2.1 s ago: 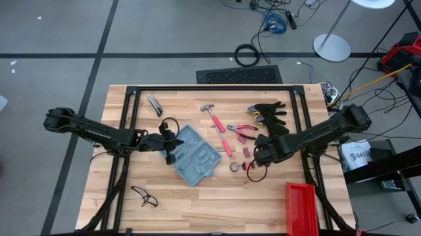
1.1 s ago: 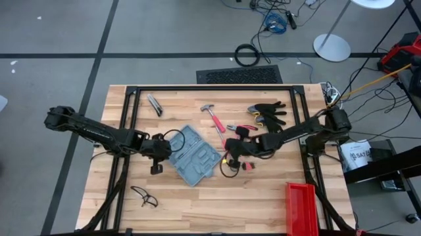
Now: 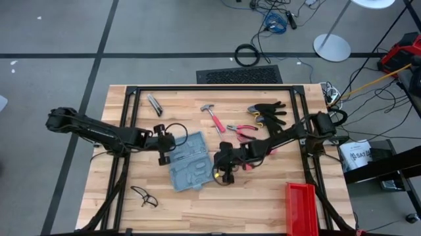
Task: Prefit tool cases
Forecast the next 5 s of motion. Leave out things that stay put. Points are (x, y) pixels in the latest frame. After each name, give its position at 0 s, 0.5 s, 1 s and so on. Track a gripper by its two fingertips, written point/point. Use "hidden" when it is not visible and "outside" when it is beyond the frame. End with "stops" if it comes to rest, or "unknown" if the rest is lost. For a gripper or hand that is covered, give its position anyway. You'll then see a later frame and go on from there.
robot's right gripper: (214, 167)/(214, 167) (226, 162)/(226, 162) (235, 172)/(235, 167) (233, 173)/(234, 168) (230, 166)/(230, 166) (210, 172)/(210, 171) (210, 179)/(210, 179) (211, 181)/(210, 178) (212, 177)/(212, 174) (209, 174)/(209, 174) (208, 175)/(208, 175)

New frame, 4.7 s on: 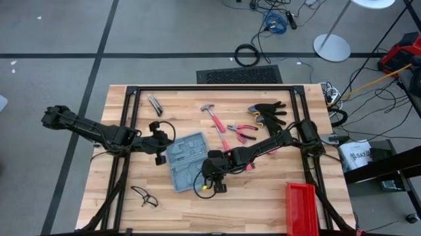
robot's left gripper: (174, 142)/(174, 142) (174, 142)/(174, 142) (174, 145)/(174, 145) (174, 144)/(174, 145) (174, 144)/(174, 145) (174, 144)/(174, 145) (174, 145)/(174, 145) (174, 145)/(174, 145) (174, 142)/(174, 142) (180, 133)/(180, 134) (178, 113)/(178, 114)
robot's right gripper: (208, 176)/(208, 176) (205, 172)/(205, 172) (210, 172)/(210, 172) (202, 175)/(202, 175) (203, 175)/(203, 175) (205, 179)/(205, 179) (205, 180)/(205, 180) (203, 180)/(203, 180) (203, 166)/(203, 166) (219, 113)/(220, 113) (220, 109)/(223, 105)

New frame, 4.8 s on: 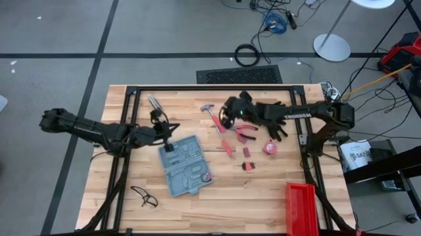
pink-handled hammer: (214, 117) (214, 117) (216, 117) (218, 117) (220, 117) (222, 117) stops
pink-handled pliers: (242, 130) (242, 130) (242, 130) (243, 130) (245, 131) (247, 128) (249, 123) (250, 120) stops
robot's left gripper: (180, 123)/(180, 123) (176, 109)/(177, 110) (175, 118)/(175, 118) (180, 123)/(181, 124) (167, 118)/(167, 119) (160, 117)/(160, 117) (161, 119)/(161, 120) stops
robot's right gripper: (222, 107)/(224, 104) (210, 114)/(213, 110) (214, 115)/(216, 112) (215, 116)/(215, 116) (216, 119)/(217, 116) (215, 114)/(216, 110) (218, 116)/(219, 113) (219, 118)/(219, 118) (218, 123)/(219, 121) (217, 122)/(217, 122) (214, 116)/(214, 115)

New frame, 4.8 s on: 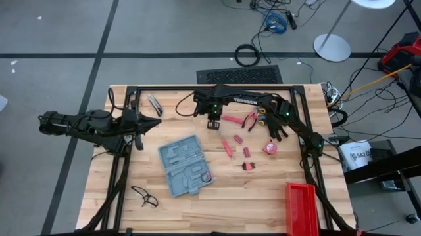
pink-handled hammer: (224, 117) (224, 117) (224, 119) (224, 121) (224, 122) (224, 122) (224, 122) (224, 121) (217, 123) (207, 127) (197, 135)
robot's left gripper: (163, 121)/(163, 121) (163, 121)/(163, 121) (163, 122)/(163, 122) (164, 121)/(164, 122) (178, 118)/(179, 120) (206, 108)/(206, 113) (217, 118)/(217, 122) (217, 119)/(216, 123) (215, 119)/(215, 120) (201, 124)/(201, 125) (184, 142)/(184, 143)
robot's right gripper: (213, 118)/(213, 118) (214, 117)/(215, 112) (216, 121)/(217, 120) (218, 121)/(218, 121) (226, 114)/(226, 111) (240, 116)/(241, 112) (260, 146)/(261, 143) (258, 154)/(260, 151) (255, 145)/(257, 142) (255, 142)/(256, 138) (255, 139)/(257, 136)

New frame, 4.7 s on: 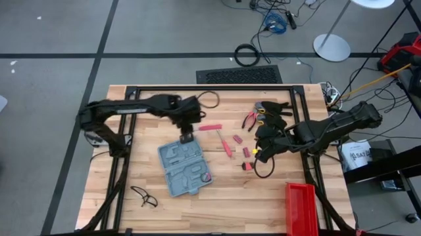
grey-blue tool case: (185, 166) (186, 166) (187, 166) (187, 165) (186, 163) (188, 159) (186, 159) (182, 159) (178, 159) stops
small black tape roll: (207, 177) (207, 177) (208, 177) (208, 176) (207, 172) (209, 167) (207, 167) (204, 167) (200, 167) stops
pink-handled hammer: (203, 128) (193, 139) (184, 149) (178, 154) (179, 152) (179, 149) (178, 149) (176, 148) stops
robot's left gripper: (192, 129)/(192, 130) (177, 151)/(178, 152) (168, 158)/(169, 159) (171, 160)/(172, 161) (172, 156)/(173, 157) (171, 154)/(174, 159) (165, 155)/(168, 160) (162, 152)/(166, 157) (170, 140)/(174, 145) (173, 146)/(176, 150) (184, 130)/(185, 134)
robot's right gripper: (255, 139)/(257, 135) (252, 138)/(253, 134) (250, 133)/(251, 130) stops

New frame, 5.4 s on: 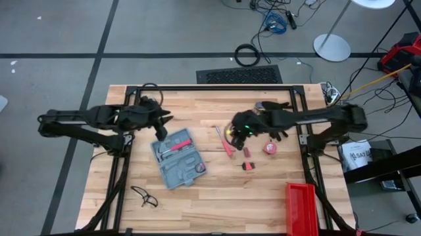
grey-blue tool case: (178, 159) (178, 159) (178, 159) (178, 159) (178, 159) (178, 159) (178, 159) (178, 159) (178, 159) (180, 161) (183, 167)
small black tape roll: (200, 167) (200, 167) (200, 167) (200, 167) (200, 167) (200, 167) (200, 167) (200, 167) (200, 167) (199, 174) (196, 187)
pink-handled hammer: (174, 148) (174, 148) (174, 148) (174, 148) (174, 148) (174, 148) (174, 148) (174, 148) (174, 148) (178, 150) (184, 155)
pink-handled screwdriver: (224, 142) (224, 142) (224, 141) (220, 138) (192, 138) hidden hidden (213, 137) stops
robot's left gripper: (170, 112)/(173, 116) (170, 112)/(172, 116) (170, 116)/(172, 120) (170, 117)/(172, 121) (160, 109)/(162, 114) (149, 105)/(152, 108) (144, 142)/(146, 143) (155, 153)/(155, 153) (150, 148)/(150, 148) (158, 150)/(158, 150) (159, 141)/(159, 141)
robot's right gripper: (230, 134)/(232, 131) (219, 142)/(222, 136) (223, 147)/(224, 144) (218, 135)/(218, 135) (187, 126)/(187, 126) (171, 139)/(171, 139) (189, 128)/(189, 128) (204, 133)/(204, 133) (210, 140)/(210, 140) stops

